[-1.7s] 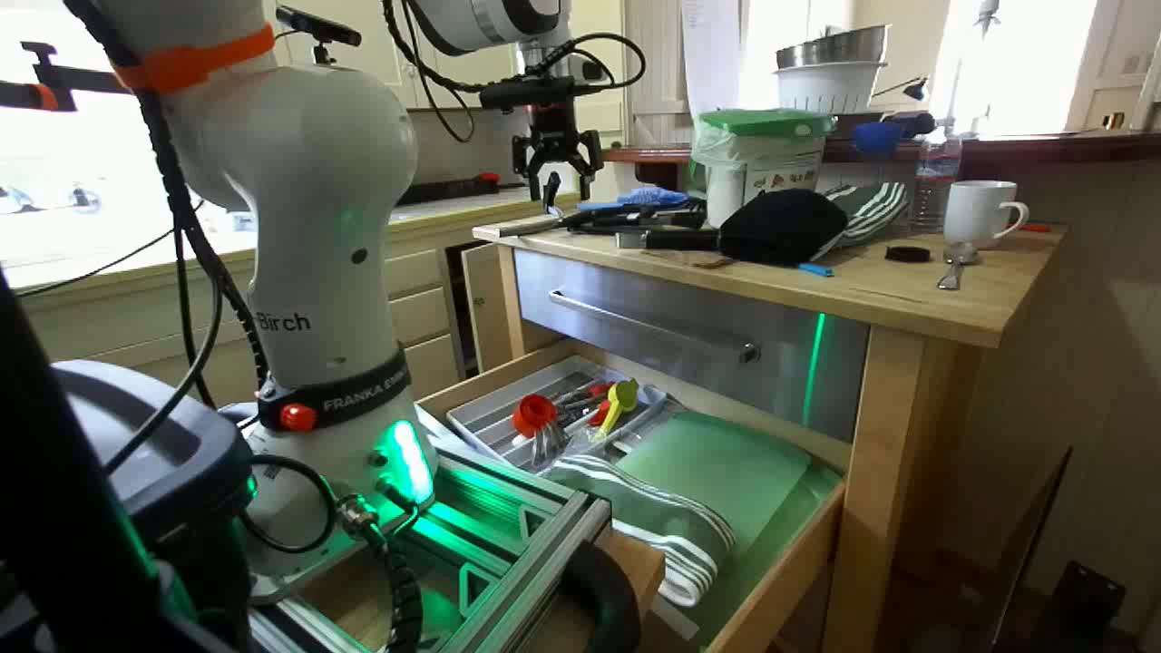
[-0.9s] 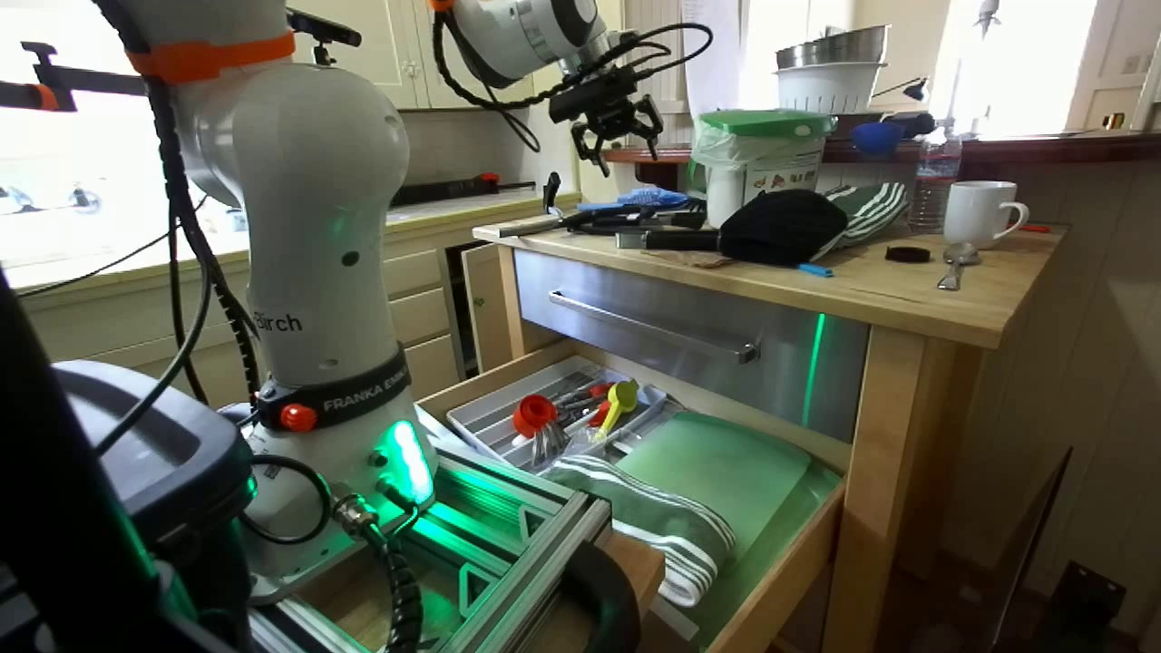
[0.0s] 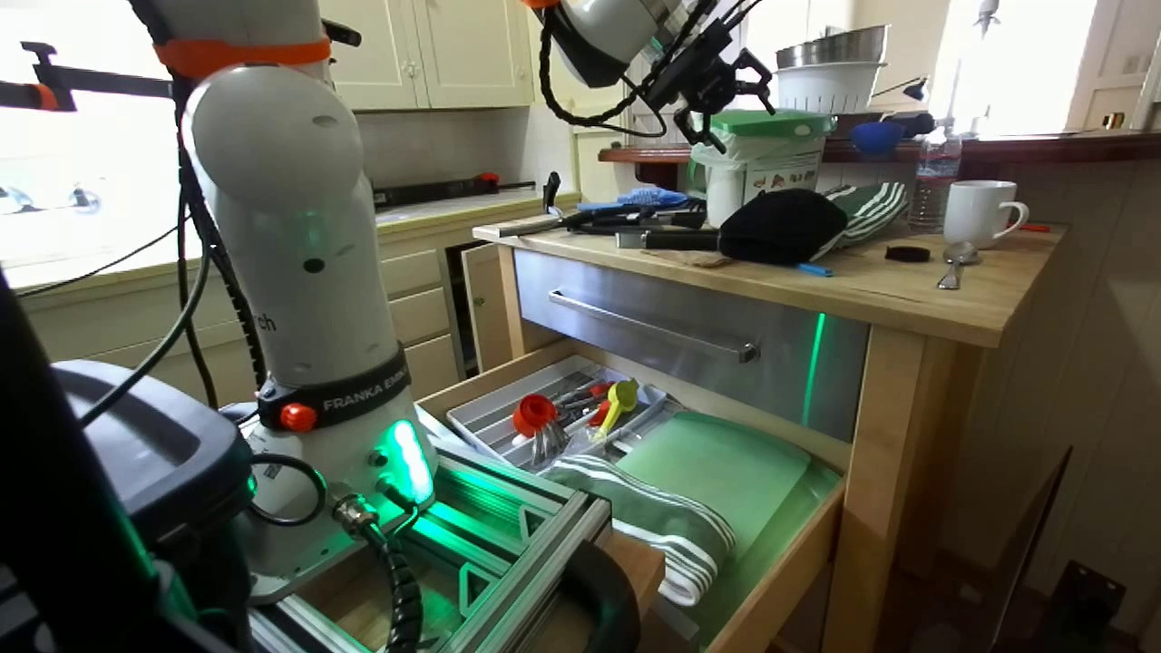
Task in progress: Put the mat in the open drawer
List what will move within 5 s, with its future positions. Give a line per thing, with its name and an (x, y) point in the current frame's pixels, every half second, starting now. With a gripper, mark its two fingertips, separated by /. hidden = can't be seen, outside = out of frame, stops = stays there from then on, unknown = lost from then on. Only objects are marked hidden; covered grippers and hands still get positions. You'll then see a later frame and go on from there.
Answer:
gripper: (771, 113)/(726, 150) (782, 128)/(736, 167) (751, 186)/(703, 215) (731, 211)/(683, 230) (726, 213)/(679, 229) (732, 205)/(685, 223) (763, 196)/(715, 220) (780, 194)/(732, 223) (764, 209)/(716, 236) (762, 212)/(714, 239) (761, 216)/(724, 235)

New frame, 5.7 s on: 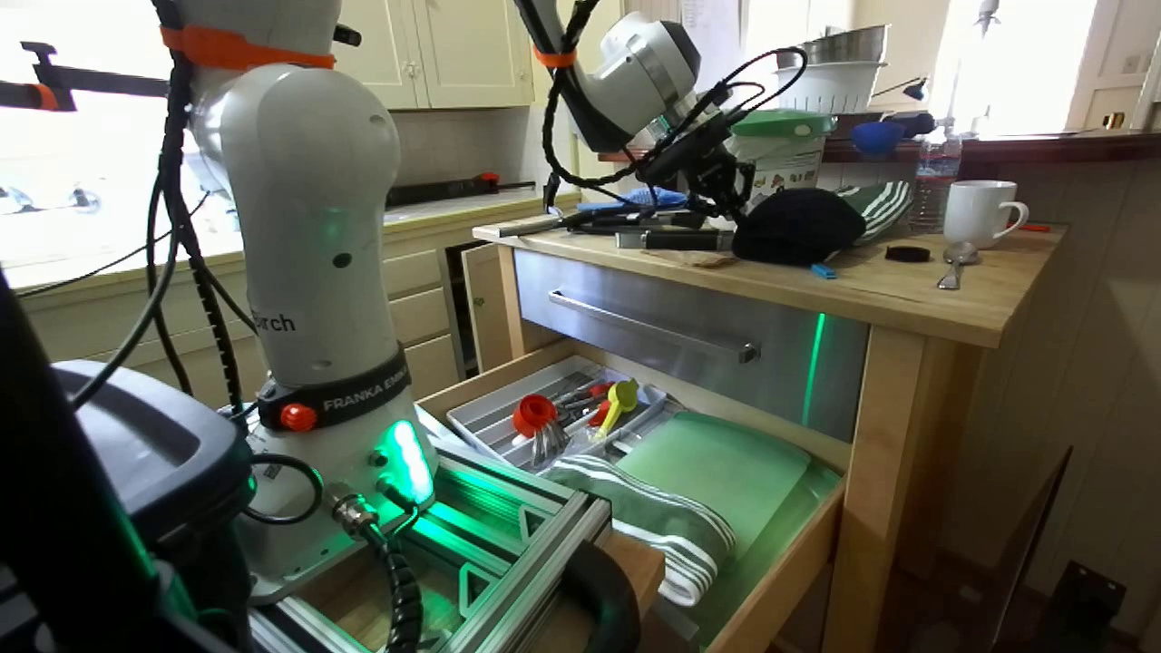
black square pot holder mat: (800, 223) (780, 220) (760, 216) (739, 112) (798, 18) (814, 36) (798, 90) (734, 195) (698, 269) (688, 314) (659, 372)
gripper: (746, 227)/(745, 227) (721, 214)/(721, 214) (687, 194)/(687, 194) (740, 44)/(740, 45) outside outside outside (718, 80)/(717, 81) (695, 183)/(694, 183) (700, 190)/(699, 190) (654, 264)/(654, 265)

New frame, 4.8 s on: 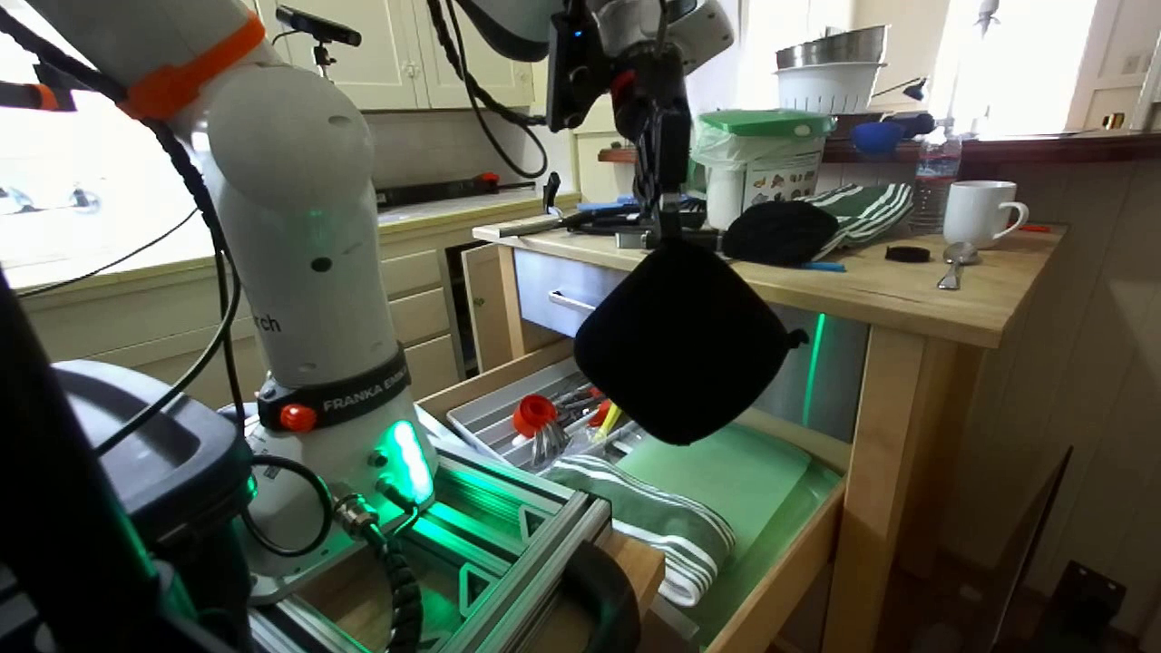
black square pot holder mat: (682, 341) (663, 365) (648, 371) (635, 402) (632, 444) (629, 478) (633, 482) (636, 487) (635, 488) (631, 486) (633, 495)
gripper: (675, 236)/(674, 236) (657, 267)/(657, 267) (634, 284)/(634, 284) (605, 330)/(605, 330) (599, 395)/(599, 395) (607, 412)/(607, 413) (610, 415)/(610, 415) (619, 424)/(619, 424) (629, 416)/(629, 416) (628, 427)/(628, 429) (635, 416)/(631, 424)

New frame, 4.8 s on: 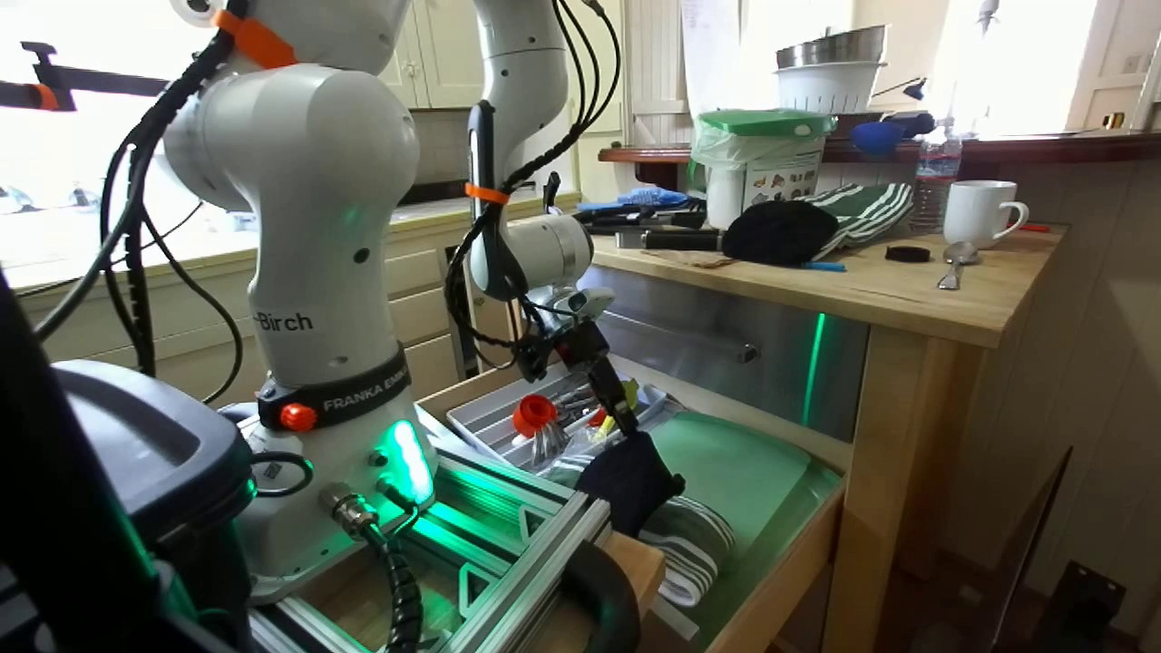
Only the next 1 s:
black square pot holder mat: (626, 486) (642, 508) (642, 508)
gripper: (633, 426)/(630, 432) (637, 393)/(633, 405) (629, 351)/(610, 376)

